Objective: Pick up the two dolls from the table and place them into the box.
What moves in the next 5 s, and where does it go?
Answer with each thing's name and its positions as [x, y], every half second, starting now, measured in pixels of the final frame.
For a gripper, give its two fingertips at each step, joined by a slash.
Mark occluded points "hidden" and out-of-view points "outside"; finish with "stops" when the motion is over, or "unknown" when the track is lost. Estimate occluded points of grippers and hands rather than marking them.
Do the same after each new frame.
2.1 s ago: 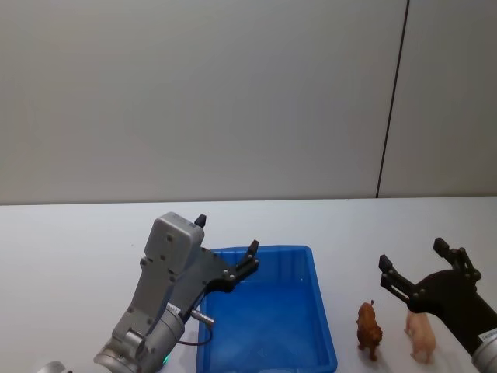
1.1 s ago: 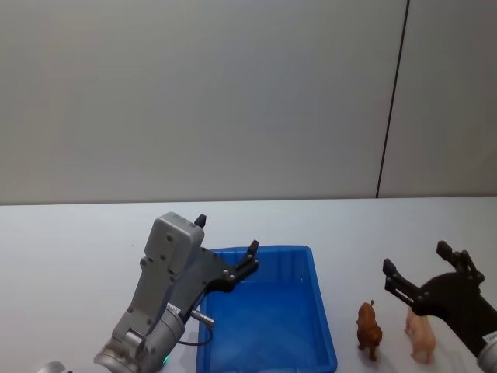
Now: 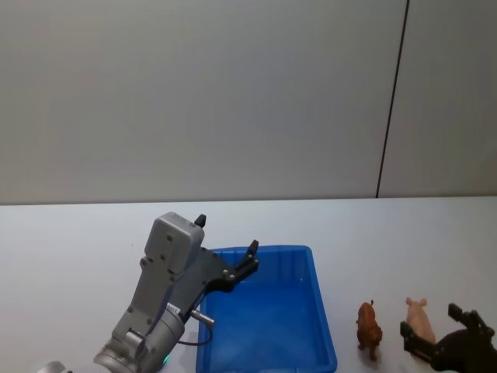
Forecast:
pink toy pig: [420, 330] [420, 330] [420, 330] [414, 322] [405, 287] [365, 297] [323, 311] [287, 323] stops
right gripper: [404, 325]/[452, 306] [401, 336]/[446, 321] [399, 342]/[439, 330] [406, 329]/[429, 321] [397, 293]/[420, 284] [353, 284]/[378, 269] [306, 277]/[334, 256] [269, 273]/[301, 245] [301, 283]/[339, 256] [328, 300]/[370, 273] [344, 329]/[386, 305]

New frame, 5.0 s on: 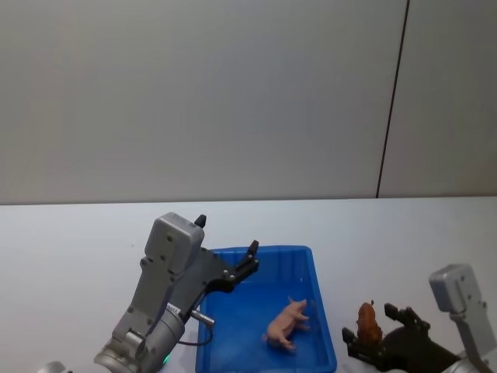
brown toy lion: [369, 330] [370, 320] [371, 310] [351, 283] [315, 275] [276, 311] [237, 347] stops
left gripper: [203, 217]/[256, 242] [203, 217]/[256, 242] [203, 217]/[256, 242] [203, 217]/[256, 242] [203, 217]/[256, 242] [203, 217]/[256, 242] [203, 217]/[256, 242] [193, 223]/[246, 248] [165, 251]/[218, 273] [135, 290]/[187, 308] [128, 320]/[180, 336]
right gripper: [346, 331]/[388, 307] [353, 325]/[387, 306] [360, 319]/[386, 306] [343, 297]/[366, 282] [320, 280]/[345, 259] [309, 284]/[341, 257] [299, 288]/[338, 256] [328, 292]/[367, 261] [339, 293]/[379, 263] [343, 294]/[383, 263] [343, 294]/[384, 264]

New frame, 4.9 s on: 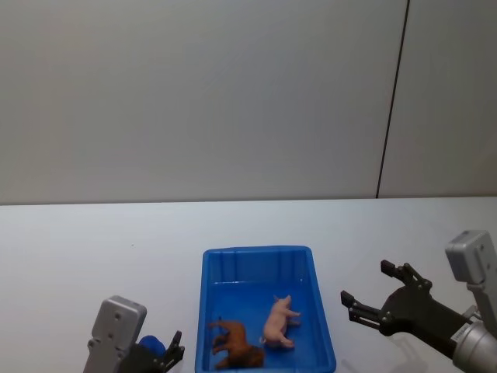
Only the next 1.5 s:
round blue toy: [151, 354] [151, 354] [152, 346] [168, 307]
left gripper: [127, 316]/[179, 333] [130, 333]/[180, 348] [141, 325]/[174, 335] [164, 286]/[187, 295]

